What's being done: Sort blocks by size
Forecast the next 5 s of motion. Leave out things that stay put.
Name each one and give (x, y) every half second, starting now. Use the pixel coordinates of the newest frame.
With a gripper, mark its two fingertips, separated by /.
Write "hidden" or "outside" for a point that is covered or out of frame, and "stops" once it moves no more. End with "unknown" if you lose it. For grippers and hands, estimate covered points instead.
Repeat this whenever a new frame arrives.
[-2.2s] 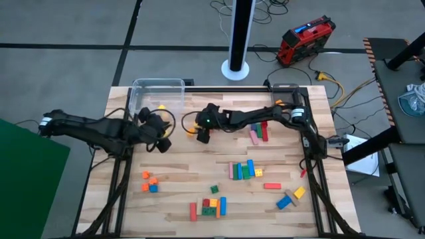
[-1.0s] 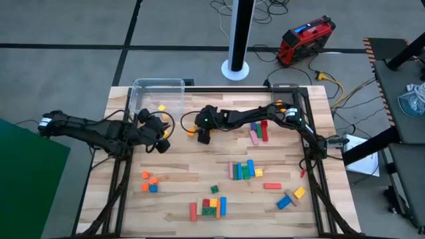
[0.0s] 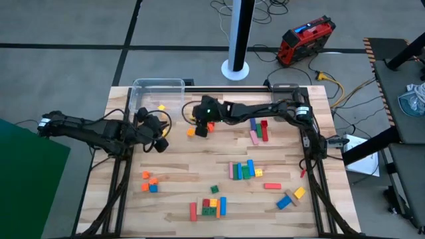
small yellow cube: (194, 118) (178, 103) (174, 108) (175, 116) stops
left gripper: (164, 121)/(169, 125) (160, 117)/(164, 120) (159, 121)/(163, 124) (163, 129)/(167, 133) (167, 133)/(172, 137) (170, 133)/(175, 138) (171, 134)/(177, 139) (172, 135)/(178, 140) (173, 136)/(179, 140) (173, 134)/(179, 139) (167, 123)/(171, 128)
right gripper: (195, 115)/(194, 121) (179, 99)/(177, 106) (175, 91)/(174, 101) (192, 109)/(193, 120) (212, 149)/(215, 160) (215, 178)/(219, 187) (212, 184)/(216, 194) (213, 185)/(216, 193) (213, 186)/(216, 193) (210, 177)/(212, 184) (195, 135)/(195, 142)

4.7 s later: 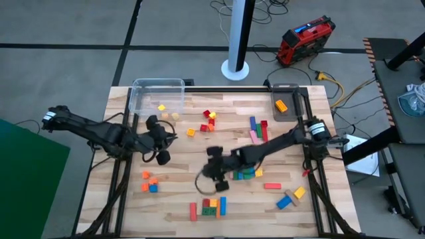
small green cube: hidden (183, 106) (178, 107) (171, 108) (169, 102) stops
left gripper: (172, 133)/(178, 138) (163, 117)/(166, 121) (159, 111)/(162, 115) (157, 109)/(160, 113) (159, 114)/(162, 118) (167, 131)/(171, 135) (175, 143)/(179, 148) (181, 138)/(186, 142) (186, 131)/(190, 137) (189, 128)/(191, 137) (189, 128)/(191, 137)
right gripper: (205, 168)/(207, 175) (187, 113)/(187, 120) (177, 95)/(176, 104) (169, 86)/(166, 97) (187, 76)/(185, 88) (203, 121)/(203, 132) (225, 167)/(227, 178) (225, 164)/(226, 171) (224, 146)/(223, 155) (224, 130)/(223, 139) (225, 127)/(223, 136)

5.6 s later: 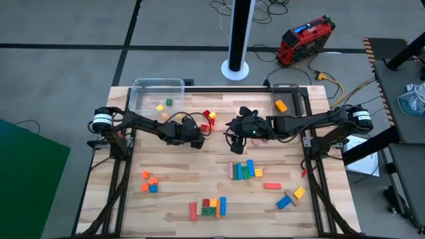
left gripper: (189, 129)/(191, 136) (189, 129)/(191, 135) (164, 110)/(166, 117) (149, 100)/(153, 108) (161, 109)/(165, 119) (176, 121)/(179, 131) (183, 126)/(185, 136) stops
right gripper: (226, 124)/(224, 133) (226, 125)/(224, 134) (227, 125)/(225, 135) (227, 125)/(225, 135) (230, 139)/(230, 147) (234, 155)/(234, 161) (233, 166)/(233, 169) (230, 166)/(231, 169) (226, 166)/(226, 169) (221, 167)/(224, 173) (223, 166)/(226, 175)

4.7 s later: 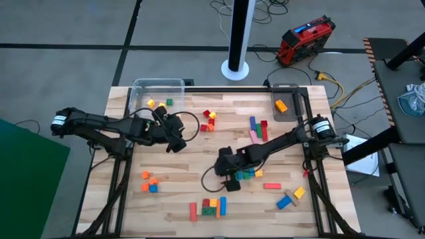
left gripper: (181, 127)/(183, 137) (181, 127)/(183, 137) (181, 127)/(183, 137) (181, 127)/(183, 137) (181, 128)/(182, 138) (181, 129)/(182, 139) (180, 130)/(182, 140) (178, 132)/(179, 142) (176, 133)/(177, 143) (174, 135)/(174, 145) (164, 145)/(161, 155)
right gripper: (221, 167)/(224, 175) (224, 165)/(227, 175) (223, 167)/(229, 175) (222, 168)/(230, 174) (223, 169)/(230, 173) (224, 168)/(229, 172) (223, 158)/(228, 162) (229, 119)/(233, 124) (247, 108)/(252, 114) (265, 97)/(271, 103) (266, 96)/(272, 103)

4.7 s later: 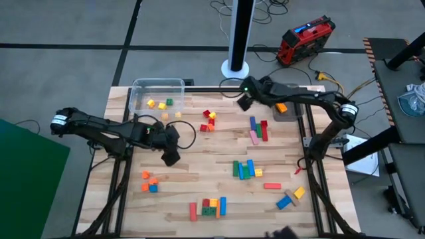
small orange cube: (145, 175) (145, 175) hidden hidden hidden hidden hidden hidden hidden (163, 130) hidden
left gripper: (173, 135)/(173, 145) (158, 152)/(153, 161) (151, 167)/(143, 175) (150, 171)/(142, 179) (149, 171)/(142, 179) (149, 172)/(142, 178) (148, 173)/(143, 178) (149, 171)/(143, 176) (154, 152)/(152, 158) (158, 118)/(162, 125) (154, 104)/(158, 112)
right gripper: (272, 93)/(278, 99) (262, 98)/(268, 105) (257, 104)/(262, 111) (256, 104)/(262, 112) (254, 106)/(260, 114) (254, 106)/(260, 114) (254, 106)/(260, 114) (254, 107)/(260, 114) (254, 107)/(260, 114) (254, 107)/(259, 115) (251, 108)/(256, 116)

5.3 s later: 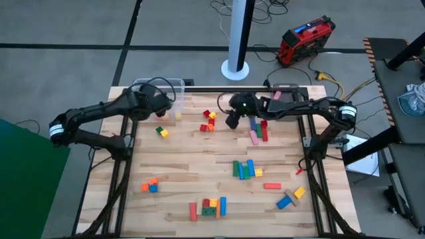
left gripper: (153, 104)/(159, 113) (163, 116)/(166, 125) (168, 127)/(169, 137) (174, 138)/(171, 149) (177, 145)/(173, 156) stops
right gripper: (248, 108)/(253, 116) (235, 121)/(238, 129) (235, 138)/(237, 145) (235, 155)/(237, 160) (235, 166)/(236, 169) (236, 166)/(238, 169) (233, 166)/(235, 169) (226, 166)/(230, 169) (224, 166)/(233, 171) stops

